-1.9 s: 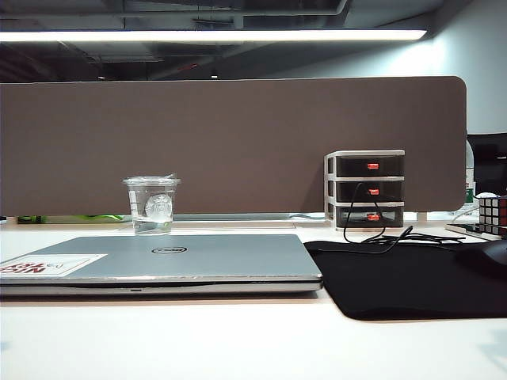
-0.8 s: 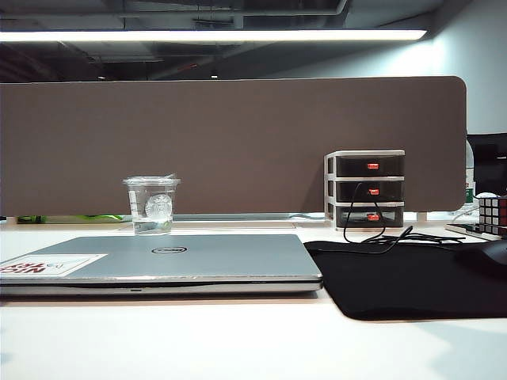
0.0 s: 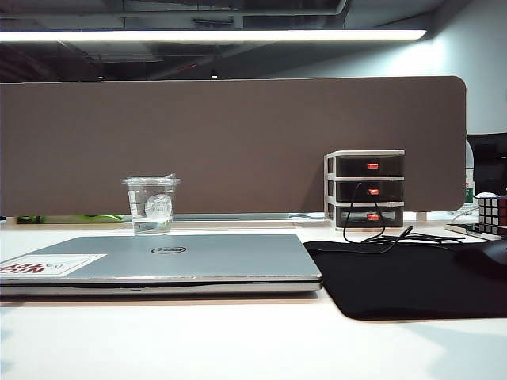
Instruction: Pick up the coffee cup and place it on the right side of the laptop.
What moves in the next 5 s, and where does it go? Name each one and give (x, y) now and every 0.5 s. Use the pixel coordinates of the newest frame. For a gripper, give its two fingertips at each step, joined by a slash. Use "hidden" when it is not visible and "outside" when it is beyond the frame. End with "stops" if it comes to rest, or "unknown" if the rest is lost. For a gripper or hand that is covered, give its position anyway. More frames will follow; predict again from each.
robot's left gripper: outside outside outside/(13, 5) (49, 91)/(100, 88) (61, 162)/(100, 159) (101, 193)/(131, 189) (112, 203)/(141, 195) (130, 205)/(154, 205) (146, 207)/(170, 208) (158, 204)/(183, 205) (160, 204)/(182, 205)

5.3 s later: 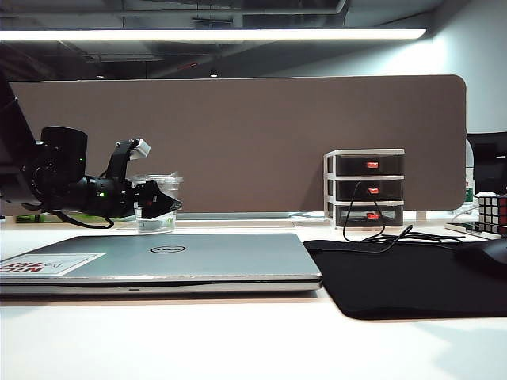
clear plastic lidded coffee cup: (155, 203) (206, 188) (277, 190) (343, 200) (409, 209) (411, 218) stops
robot's left gripper: (161, 204)/(180, 205) (214, 183)/(229, 184) (298, 173)/(315, 175) (413, 182)/(438, 181) (429, 203)/(455, 205) (424, 216)/(459, 223) (404, 217)/(425, 220) (322, 207)/(312, 199) (273, 167)/(272, 166) (197, 127)/(197, 126) (115, 110)/(117, 109)

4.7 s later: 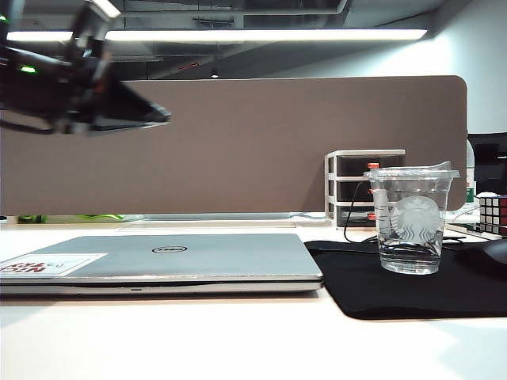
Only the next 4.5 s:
robot's left gripper: (162, 119)/(163, 118) (59, 85)/(61, 84) outside outside outside outside outside outside outside outside

